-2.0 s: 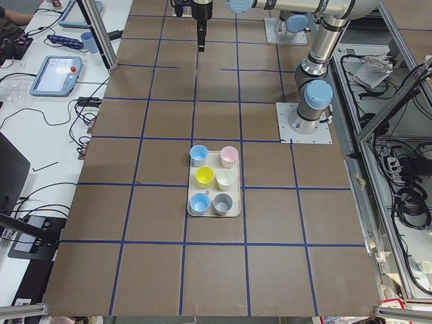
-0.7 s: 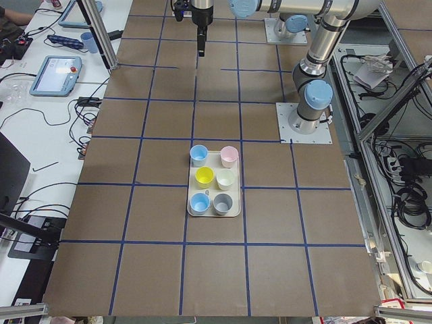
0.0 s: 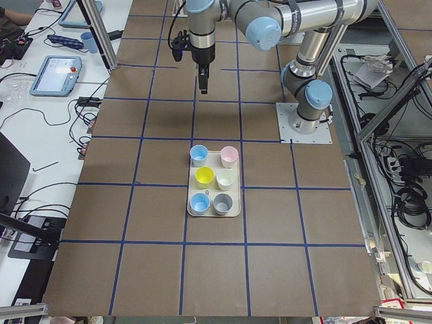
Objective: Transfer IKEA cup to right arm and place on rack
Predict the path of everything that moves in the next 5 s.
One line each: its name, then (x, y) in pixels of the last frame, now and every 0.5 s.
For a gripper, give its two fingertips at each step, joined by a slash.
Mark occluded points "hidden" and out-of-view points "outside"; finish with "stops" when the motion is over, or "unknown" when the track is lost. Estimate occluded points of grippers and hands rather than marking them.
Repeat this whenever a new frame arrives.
robot's left gripper: (205, 96)/(206, 78) (211, 141)/(212, 120) (212, 191)/(216, 169) (211, 214)/(215, 192) (215, 218)/(218, 196) (218, 222)/(222, 201) (219, 221)/(222, 202) (220, 217)/(221, 208) (221, 213)/(221, 212) (224, 208)/(224, 208) (229, 187)/(230, 187)

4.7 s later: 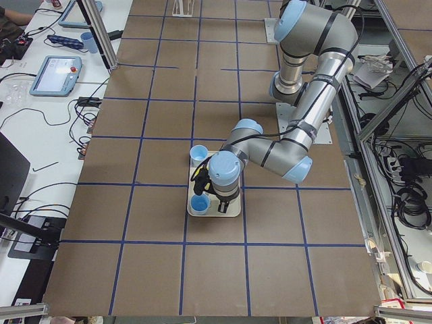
robot's left gripper: (227, 201)/(227, 200) (223, 161)/(223, 160) (204, 94)/(204, 94) (192, 47)/(192, 47) (191, 17)/(191, 17) outside outside outside stops

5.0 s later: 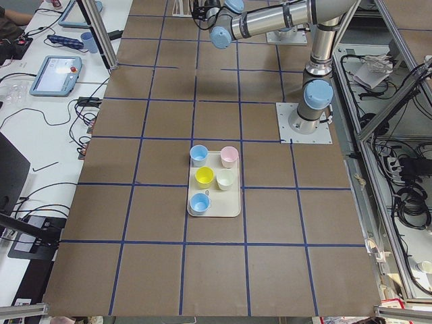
robot's left gripper: outside outside outside outside (205, 1)/outside (206, 14)/outside (208, 31)/(207, 9) (208, 61)/(209, 41) (205, 67)/(206, 51) (207, 55)/(207, 41) (203, 52)/(203, 38)

